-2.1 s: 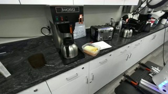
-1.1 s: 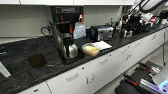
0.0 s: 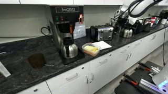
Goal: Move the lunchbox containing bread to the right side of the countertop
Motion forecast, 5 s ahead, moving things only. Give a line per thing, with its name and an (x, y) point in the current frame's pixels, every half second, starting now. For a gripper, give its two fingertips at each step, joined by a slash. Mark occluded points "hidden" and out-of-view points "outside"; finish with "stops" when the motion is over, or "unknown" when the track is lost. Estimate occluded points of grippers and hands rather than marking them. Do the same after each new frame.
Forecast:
clear lunchbox with bread: (91, 49) (91, 49) (91, 49) (91, 49) (91, 49) (91, 49) (91, 49) (91, 48) (93, 46) (96, 43) (108, 37)
gripper: (118, 31)/(115, 34) (107, 32)/(105, 35) (100, 36)/(97, 39) (97, 40)/(95, 43) (97, 42)/(95, 45) (97, 42)/(95, 45) (96, 43)/(94, 46) (95, 44)/(94, 45) (93, 42)/(92, 42) (97, 39)/(97, 39) (111, 30)/(110, 31)

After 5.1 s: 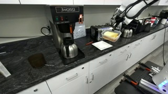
clear lunchbox with bread: (111, 35) (113, 35) (115, 36) (122, 36) (122, 36) (125, 35) (129, 35) (132, 34) (130, 33) (129, 31) (127, 33)
gripper: (113, 30)/(113, 30) (115, 31)/(114, 31) (118, 31)/(118, 31) (126, 33)/(125, 33) (126, 32)/(125, 33) (132, 32)/(132, 32) (139, 31)/(138, 31) (139, 32)/(138, 32) (139, 32)/(138, 32) (137, 29)/(136, 29) (132, 31)/(132, 31)

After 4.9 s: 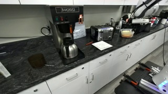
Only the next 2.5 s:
clear lunchbox with bread: (127, 33) (125, 33) (124, 34) (125, 35) (126, 37) (128, 39)
gripper: (133, 31)/(133, 31) (131, 32)/(130, 32) (130, 33)/(129, 33) (130, 33)/(129, 33) (131, 32)/(127, 32) (132, 29)/(125, 29)

